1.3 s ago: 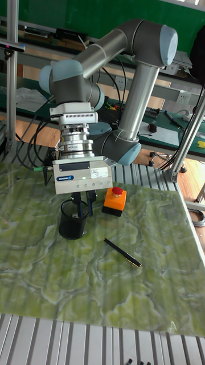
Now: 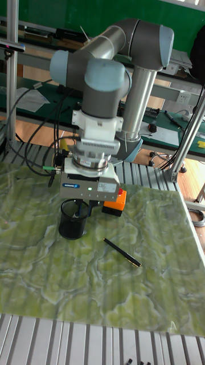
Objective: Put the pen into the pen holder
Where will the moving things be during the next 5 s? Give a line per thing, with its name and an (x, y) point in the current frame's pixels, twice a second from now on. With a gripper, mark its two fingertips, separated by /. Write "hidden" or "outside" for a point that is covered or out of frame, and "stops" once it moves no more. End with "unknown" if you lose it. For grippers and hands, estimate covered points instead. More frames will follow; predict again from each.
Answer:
parallel gripper with dark blue fingers: (78, 216)/(89, 216) (76, 215)/(86, 216) (72, 214)/(82, 216) (72, 215)/(80, 217) (73, 217)/(80, 218) (75, 219)/(79, 220) (73, 219)/(77, 219) (70, 217)/(73, 218) (68, 216)/(72, 217) (71, 216)/(74, 216) (72, 215)/(76, 216)

